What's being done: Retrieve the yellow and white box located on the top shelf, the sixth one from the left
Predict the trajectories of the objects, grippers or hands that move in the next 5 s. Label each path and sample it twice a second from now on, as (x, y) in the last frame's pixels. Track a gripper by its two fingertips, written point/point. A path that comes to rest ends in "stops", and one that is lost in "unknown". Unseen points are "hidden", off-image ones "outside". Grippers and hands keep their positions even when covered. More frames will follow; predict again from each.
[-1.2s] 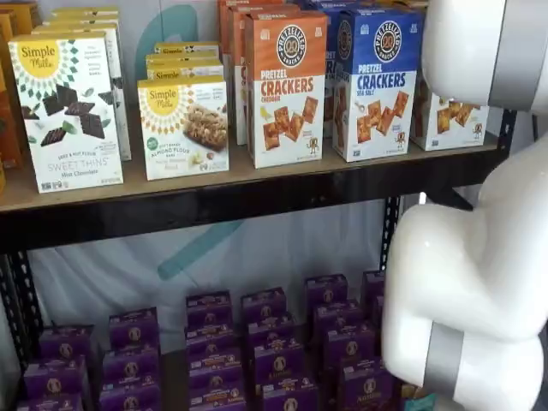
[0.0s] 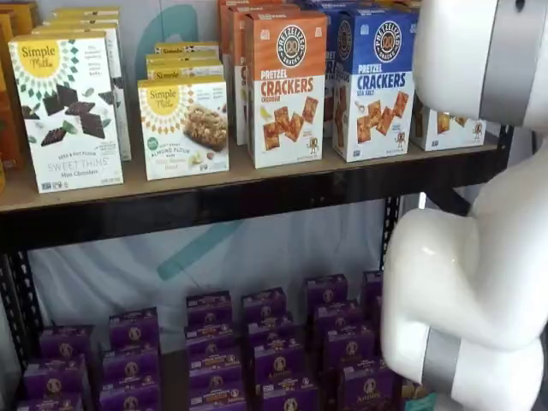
robot gripper: (446, 87)/(524, 84) (445, 95)/(524, 91) (444, 94)/(522, 89) (444, 67)/(518, 63) (440, 56)/(512, 53) (438, 51)/(507, 49) (437, 48)/(503, 45) (437, 45)/(499, 43) stops

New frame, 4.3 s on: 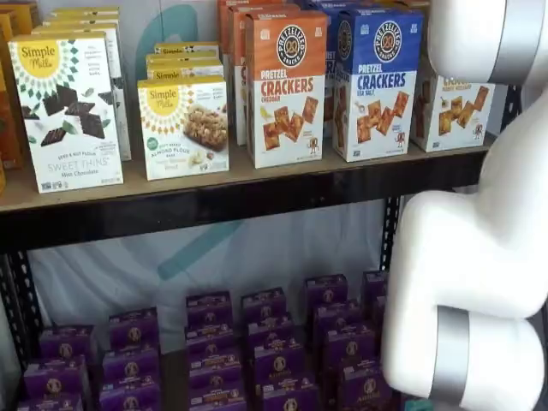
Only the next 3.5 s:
yellow and white pretzel crackers box: (456, 80) (457, 80) (458, 81) (458, 81) (457, 81) (466, 82) (472, 102) (471, 119)
robot gripper: (438, 46)/(497, 44) (439, 47)/(498, 44) (440, 47)/(499, 45) (440, 48)/(499, 45) (439, 48)/(498, 45) (448, 51)/(508, 51) (453, 70)/(515, 71) (450, 87)/(513, 86)

